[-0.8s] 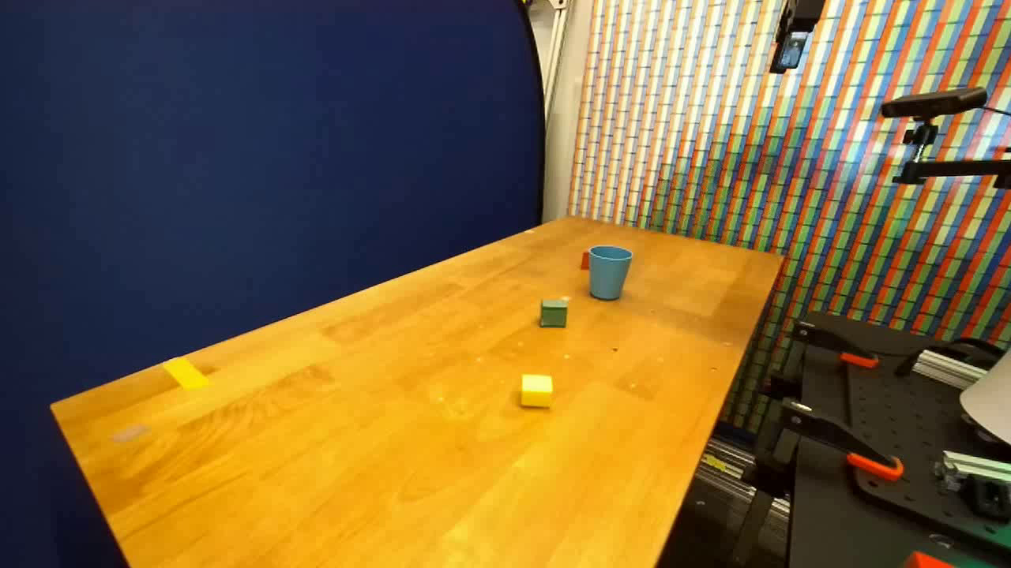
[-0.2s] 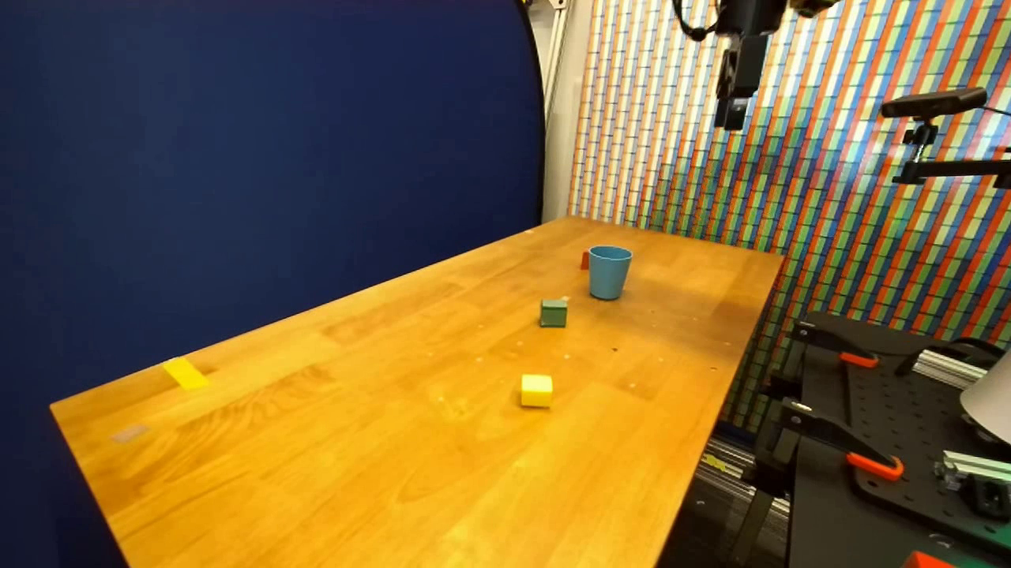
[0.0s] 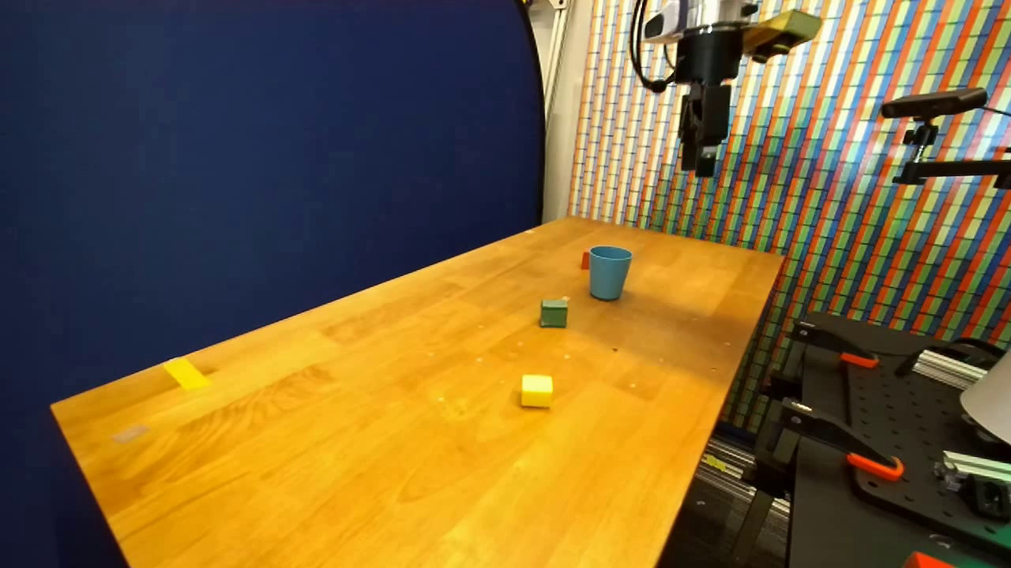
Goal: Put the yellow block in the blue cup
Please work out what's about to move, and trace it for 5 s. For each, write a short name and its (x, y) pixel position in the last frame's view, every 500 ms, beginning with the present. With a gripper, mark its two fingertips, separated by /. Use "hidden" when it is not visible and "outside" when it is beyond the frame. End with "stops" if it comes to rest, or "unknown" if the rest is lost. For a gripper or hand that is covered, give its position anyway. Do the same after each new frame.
yellow block: (536, 390) (535, 390) (520, 388) (505, 389) (508, 398) (515, 408) (521, 400) (527, 388) (553, 302) (591, 233) hidden
gripper: (688, 171)/(703, 178) (600, 280)/(622, 298) (527, 362)/(546, 391) (515, 370)/(526, 404) (493, 397)/(504, 440) (493, 409)/(497, 436) (501, 385)/(507, 431) (508, 390)/(511, 417) (537, 301)/(535, 315) (586, 221)/(580, 233) (608, 223)/(602, 234)

